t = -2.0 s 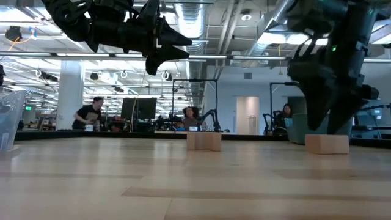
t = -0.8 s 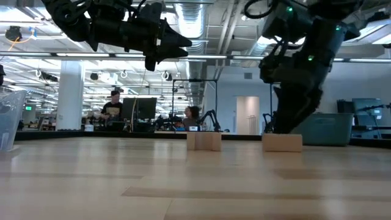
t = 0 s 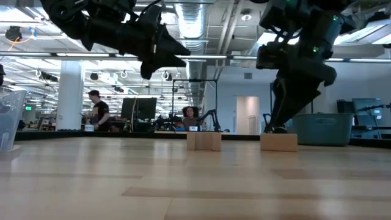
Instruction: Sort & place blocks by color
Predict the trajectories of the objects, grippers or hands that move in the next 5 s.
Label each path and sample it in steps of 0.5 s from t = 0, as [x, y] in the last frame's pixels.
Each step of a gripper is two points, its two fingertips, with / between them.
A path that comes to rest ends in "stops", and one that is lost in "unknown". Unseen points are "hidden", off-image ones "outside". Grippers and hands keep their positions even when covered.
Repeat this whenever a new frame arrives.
brown wooden block: [279, 142] [279, 142] [279, 142] [241, 89] [218, 54] [211, 41] [209, 38] [211, 42] [211, 47] [212, 50] [213, 44]
robot's left gripper: [187, 65]/[190, 55] [176, 85]/[182, 77] [175, 87]/[182, 77] [176, 88]/[184, 72] [186, 67]/[193, 43] [194, 53]/[202, 29] [203, 53]/[212, 29] [213, 52]/[217, 40] [214, 51]/[217, 41] [212, 56]/[215, 48] [213, 50]/[216, 41]
robot's right gripper: [275, 125]/[270, 124] [273, 129]/[274, 131] [274, 153]/[278, 152] [237, 97]/[239, 99] [214, 60]/[216, 61] [206, 45]/[209, 45] [204, 42]/[207, 42] [206, 44]/[208, 44] [207, 45]/[209, 44] [211, 48]/[217, 53] [230, 68]/[238, 72]

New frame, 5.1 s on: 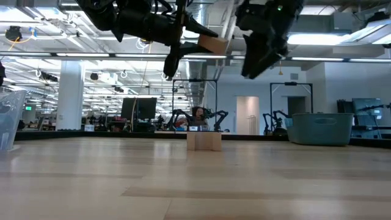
brown wooden block: [213, 43] [233, 39] [327, 15] hidden hidden hidden hidden hidden hidden hidden hidden
robot's left gripper: [214, 49]/[217, 39] [216, 47]/[219, 38] [290, 27]/[294, 14] outside outside [383, 22]/outside [247, 33]/[251, 20] [179, 34]/[181, 23] [156, 54]/[159, 43] [156, 50]/[161, 38] [156, 47]/[160, 36]
robot's right gripper: [239, 75]/[248, 78] [278, 73]/[286, 76] [281, 46]/[292, 54] [298, 49]/[310, 55] [293, 54]/[306, 58] [307, 31]/[320, 42] [299, 21]/[311, 34] [247, 65]/[254, 71] [218, 106]/[226, 112] [216, 141]/[223, 142] [215, 134]/[215, 134]

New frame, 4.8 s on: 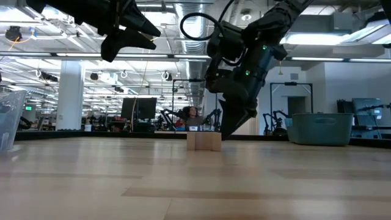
pale wooden block: [204, 141] [204, 141] [204, 141] [207, 141] [215, 142] [220, 142] stops
robot's left gripper: [156, 47]/[160, 36] [155, 49]/[159, 40] [161, 56]/[164, 48] [163, 62]/[166, 56] [166, 64]/[169, 58] [169, 60]/[171, 53] [167, 61]/[171, 55] [159, 65]/[165, 60] [163, 65]/[169, 58] [156, 36]/[160, 27] outside
robot's right gripper: [218, 141]/[220, 141] [202, 97]/[202, 97] [200, 99]/[201, 100] [198, 144]/[210, 148] [201, 134]/[202, 134] [199, 91]/[199, 91] [203, 88]/[204, 90] [203, 134]/[212, 138] [211, 144]/[214, 145] [193, 52]/[194, 52] [200, 46]/[202, 48]

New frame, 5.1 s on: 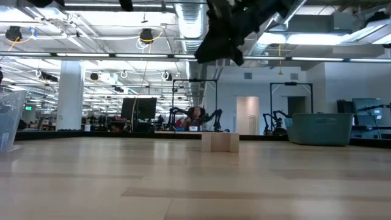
pale wooden block: [220, 142] [220, 142] [220, 142] [220, 142] [212, 122] [194, 52] hidden hidden hidden hidden hidden
robot's left gripper: outside outside [154, 1]/outside [153, 8]/outside [146, 26]/[151, 10] [154, 56]/[160, 37] outside outside outside outside outside
robot's right gripper: [195, 54]/[198, 59] [181, 52]/[191, 67] [193, 101]/[199, 110] [208, 144]/[212, 145] [212, 140]/[214, 141] [176, 54]/[179, 57] outside outside outside outside outside

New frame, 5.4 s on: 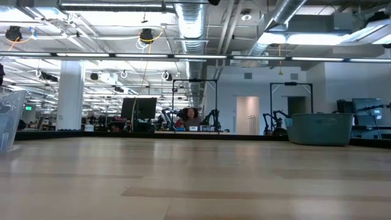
robot's right gripper: outside outside outside outside outside outside/[250, 4] outside/[280, 8] outside/[287, 11] outside/[292, 14] outside/[289, 13] outside/[280, 7]

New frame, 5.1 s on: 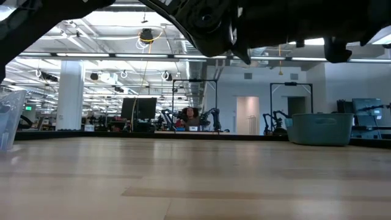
robot's left gripper: outside outside outside outside outside [373, 43]/outside [314, 43]/[316, 36] [270, 50]/[270, 49] [211, 60]/[211, 60] [149, 51]/[149, 51] [123, 14]/[123, 14]
robot's right gripper: outside/[280, 7] outside/[281, 7] outside/[279, 5] outside/[275, 7] outside/[276, 7] outside/[275, 2] outside outside/[273, 1] outside [248, 19]/[256, 29] outside

